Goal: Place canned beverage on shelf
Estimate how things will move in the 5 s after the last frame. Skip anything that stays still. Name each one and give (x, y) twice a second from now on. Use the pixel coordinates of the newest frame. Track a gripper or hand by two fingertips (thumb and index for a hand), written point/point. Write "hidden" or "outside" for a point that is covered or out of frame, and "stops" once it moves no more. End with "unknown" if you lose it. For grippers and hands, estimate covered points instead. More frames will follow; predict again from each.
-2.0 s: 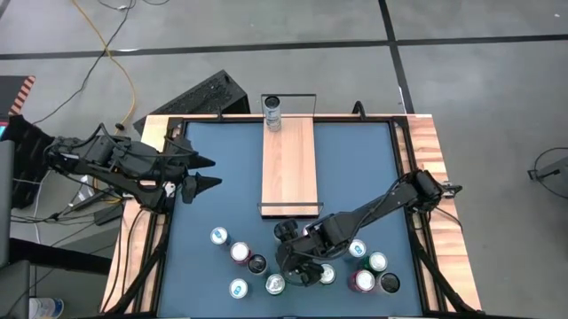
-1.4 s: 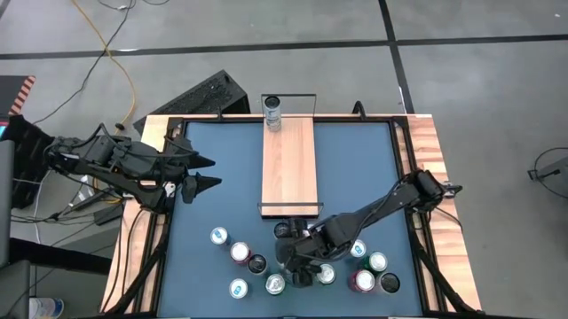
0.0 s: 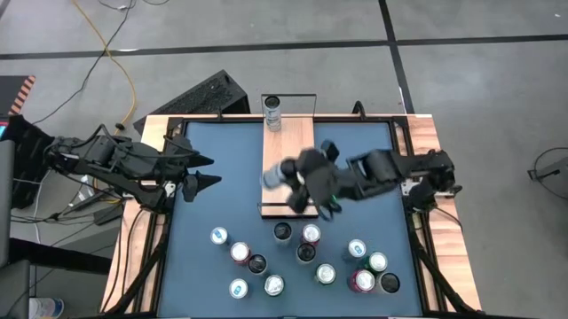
silver can with black lid: (276, 175) (277, 132) (283, 113) (292, 111) (293, 112) (291, 117) stops
human hand: outside outside outside outside (327, 317)/(332, 305) (324, 317)/(328, 301) (322, 316)/(326, 300) stops
robot's left gripper: (215, 162)/(222, 178) (215, 158)/(222, 175) (213, 153)/(222, 171) (211, 146)/(221, 163) (210, 143)/(221, 159) stops
robot's right gripper: (282, 173)/(292, 160) (287, 120)/(298, 111) (290, 109)/(299, 100) (296, 97)/(304, 89) (292, 105)/(300, 96) (289, 110)/(296, 101) (288, 110)/(295, 101) (287, 109)/(295, 101) (287, 109)/(294, 100) (285, 112)/(292, 102) (284, 114)/(292, 103)

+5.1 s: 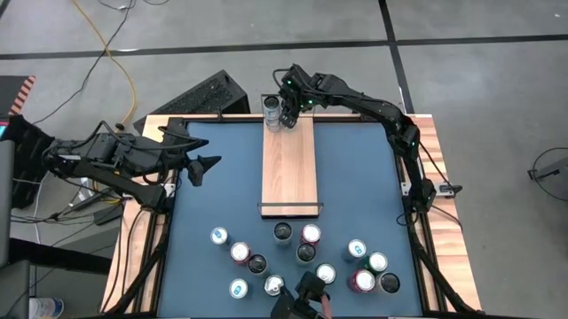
human hand: (320, 315)/(324, 296) (321, 314)/(325, 293) (322, 312)/(326, 290) (322, 311)/(325, 289) (322, 311)/(324, 288) (322, 311)/(325, 287) (321, 312)/(325, 291) (320, 314)/(324, 294) (320, 314)/(325, 295) (323, 315)/(327, 297) (332, 315)/(337, 296)
robot's right gripper: (284, 115)/(292, 103) (284, 113)/(293, 101) (285, 111)/(292, 100) (284, 112)/(292, 101) (283, 112)/(293, 98) (283, 112)/(293, 98) (283, 110)/(294, 97) (282, 108)/(294, 96) (281, 107)/(294, 95) (279, 96)/(293, 84) (301, 97)/(311, 86)

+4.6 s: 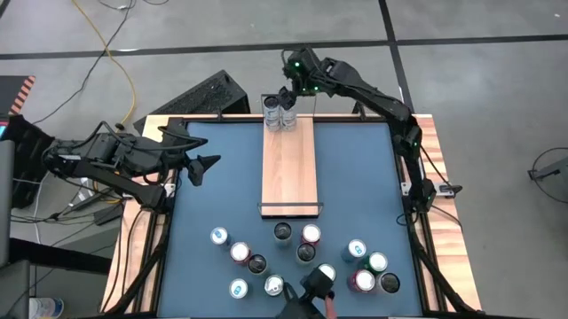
human hand: (324, 315)/(328, 297) (334, 315)/(339, 296) outside outside outside outside outside outside outside outside outside
robot's left gripper: (209, 141)/(221, 156) (209, 140)/(221, 155) (209, 140)/(221, 155) (211, 144)/(222, 160) (216, 158)/(221, 177) (216, 166)/(221, 184) (218, 166)/(224, 182) (219, 173)/(224, 190) (197, 171)/(198, 187) (193, 165)/(194, 180) (195, 164)/(197, 180)
robot's right gripper: (280, 93)/(293, 80) (301, 95)/(310, 85) (304, 105)/(312, 95) (313, 166)/(317, 153) (306, 224)/(306, 207) (298, 239)/(299, 217) (284, 243)/(290, 222) (283, 229)/(296, 213) (273, 230)/(290, 219) stops

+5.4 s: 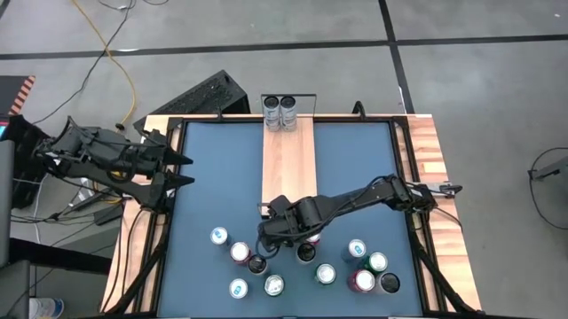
silver can with black lid: hidden hidden hidden (297, 232) (302, 195) (309, 148) (314, 114) (314, 108) (311, 113) (312, 116) (310, 118)
robot's left gripper: (195, 163)/(197, 180) (195, 162)/(197, 178) (195, 161)/(197, 178) (194, 158)/(198, 175) (193, 151)/(199, 168) (191, 144)/(199, 159) (191, 139)/(199, 156) (189, 125)/(200, 141) (189, 121)/(200, 135) stops
robot's right gripper: (273, 233)/(290, 222) (275, 237)/(290, 227) (281, 238)/(292, 229) (294, 232)/(300, 217) (313, 204)/(311, 187) (315, 150)/(309, 135) (317, 126)/(311, 115) (319, 114)/(313, 102) (316, 117)/(310, 106) (318, 124)/(313, 114) (315, 126)/(309, 115)

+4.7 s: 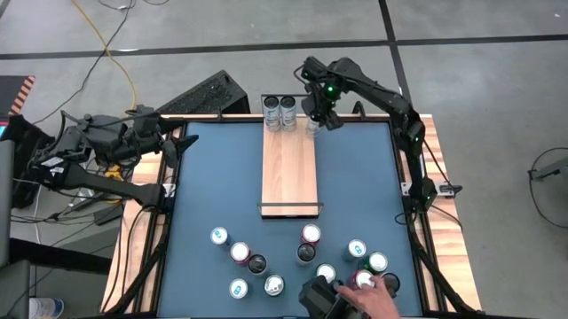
robot's left gripper: (189, 121)/(200, 135) (189, 121)/(200, 135) (189, 121)/(200, 135) (189, 121)/(200, 136) (188, 121)/(200, 136) (188, 120)/(200, 135) (186, 119)/(199, 134) (183, 115)/(197, 129) (181, 107)/(196, 120) (179, 104)/(195, 115) (179, 103)/(194, 114)
robot's right gripper: (317, 125)/(312, 114) (313, 124)/(308, 112) (311, 122)/(307, 109) (310, 122)/(308, 109) (307, 125)/(306, 108) (303, 119)/(301, 102) (306, 109)/(309, 92) (323, 105)/(323, 105) (317, 116)/(317, 116) (314, 115)/(314, 115) (314, 112)/(314, 112)

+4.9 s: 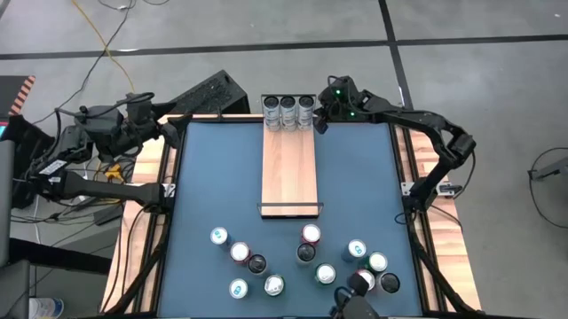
robot's left gripper: (178, 103)/(194, 113) (197, 112)/(211, 125) (195, 101)/(206, 118) (206, 119)/(212, 138) (212, 123)/(217, 139) (215, 127)/(221, 140) stops
robot's right gripper: (314, 111)/(314, 111) (323, 120)/(323, 120) (341, 176)/(341, 176) (345, 223)/(346, 219) (323, 236)/(320, 218) (308, 264)/(300, 247) (305, 265)/(297, 247) (304, 262)/(297, 244) (306, 260)/(298, 243) (302, 261)/(294, 243) (311, 264)/(300, 239)

